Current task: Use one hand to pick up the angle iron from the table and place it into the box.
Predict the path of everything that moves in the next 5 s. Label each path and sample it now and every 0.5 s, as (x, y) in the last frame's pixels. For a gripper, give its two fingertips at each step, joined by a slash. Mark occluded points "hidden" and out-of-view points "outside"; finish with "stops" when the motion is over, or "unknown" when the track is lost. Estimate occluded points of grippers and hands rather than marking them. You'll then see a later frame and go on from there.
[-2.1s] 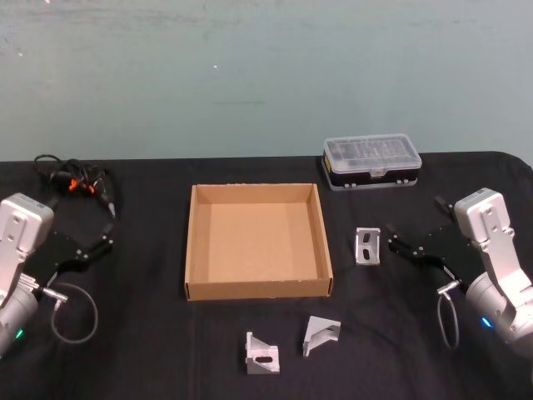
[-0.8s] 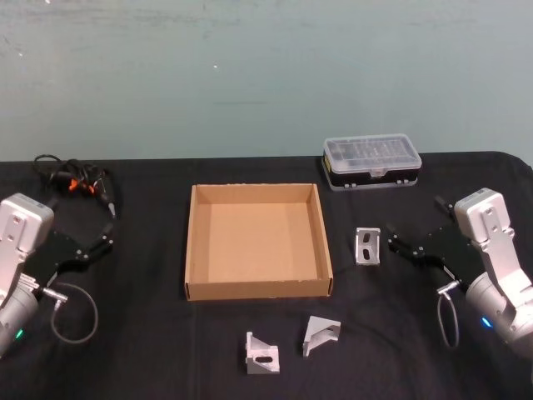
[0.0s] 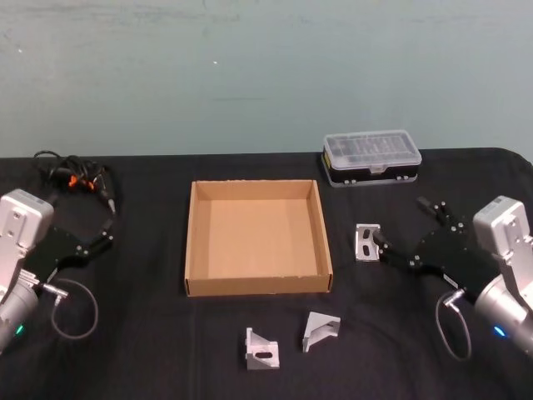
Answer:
robot's right gripper: (378, 235)/(421, 202) (367, 268)/(402, 228) (354, 303)/(380, 257) (338, 326)/(359, 277) (329, 337)/(348, 288) (322, 342)/(340, 294) (321, 340)/(340, 293) (322, 339)/(339, 294) (325, 329)/(335, 303) (331, 319)/(334, 313) (331, 319)/(334, 313)

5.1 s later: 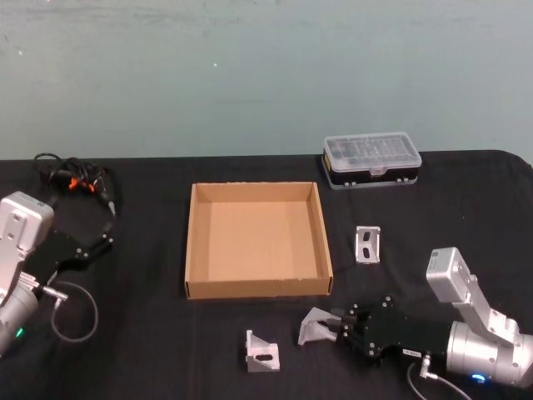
silver angle bracket: (319, 326) (316, 312) (307, 287) (297, 263) (287, 238) (283, 238) (283, 250) (282, 257) stops
robot's right gripper: (331, 319)/(334, 313) (330, 305)/(333, 299) (327, 264)/(330, 258) (315, 236)/(319, 231) (300, 235)/(303, 230) (294, 235)/(298, 230) (292, 236)/(298, 228) (285, 245)/(302, 219) (283, 250)/(307, 211) (274, 266)/(293, 218) (254, 326)/(265, 270)

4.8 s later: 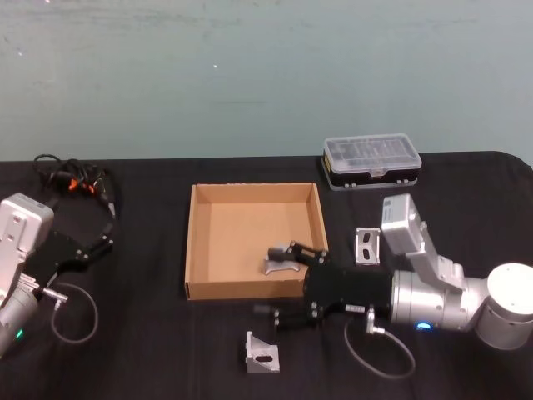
silver angle bracket: (261, 354) (261, 354) (261, 354) (261, 354) (261, 354) (261, 354) (261, 354) (261, 352) (261, 329) (261, 273) (254, 235)
robot's right gripper: (259, 304)/(272, 250) (252, 349)/(260, 291) (244, 358)/(253, 303) (239, 362)/(247, 308) (238, 369)/(245, 316) (238, 369)/(245, 316) (238, 359)/(243, 324) (239, 353)/(243, 329) (240, 337)/(244, 313) (243, 266)/(249, 245) (234, 229)/(242, 210)

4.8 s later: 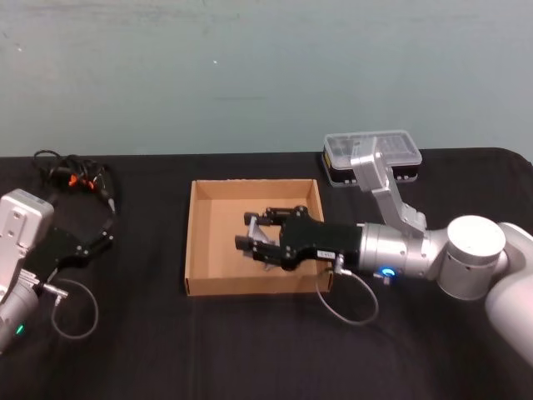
silver angle bracket: (259, 239) (247, 229) (242, 237) (220, 253) (207, 263) stops
robot's right gripper: (240, 239)/(247, 220) (227, 229)/(235, 211) (220, 236)/(229, 218) (220, 235)/(229, 218) (217, 244)/(232, 210) (216, 247)/(234, 208) (224, 237)/(242, 197) (258, 238)/(281, 200) (303, 239)/(331, 208) (334, 240)/(366, 215) (348, 234)/(384, 211)

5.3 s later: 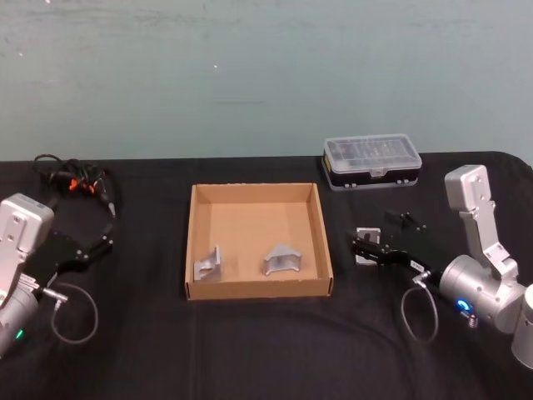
silver angle bracket: (367, 245) (367, 245) (367, 245) (367, 245) (367, 245) (365, 243) (361, 240) (344, 223) (327, 206) (298, 200) (283, 201)
robot's right gripper: (350, 230)/(387, 210) (346, 229)/(383, 213) (339, 232)/(376, 218) (339, 232)/(375, 218) (341, 230)/(371, 219) (349, 227)/(365, 221) (349, 227)/(365, 221) (344, 213)/(359, 206) (317, 186)/(331, 177) (277, 181)/(291, 171) (263, 189)/(276, 179)

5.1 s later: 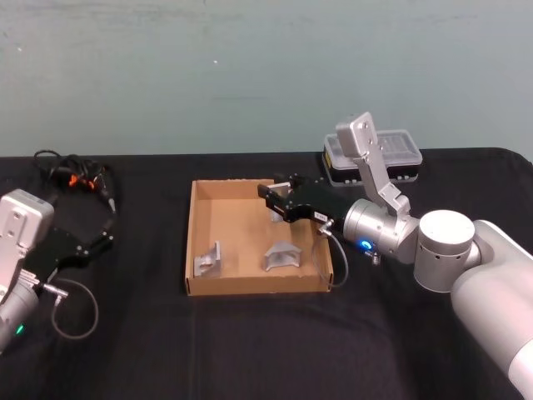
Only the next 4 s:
silver angle bracket: (281, 202) (281, 201) (272, 210) stops
robot's right gripper: (263, 189)/(276, 179) (263, 189)/(277, 178) (256, 194)/(284, 173) (255, 196)/(287, 171) (266, 197)/(299, 169) (290, 233)/(326, 208) (296, 235)/(334, 212) stops

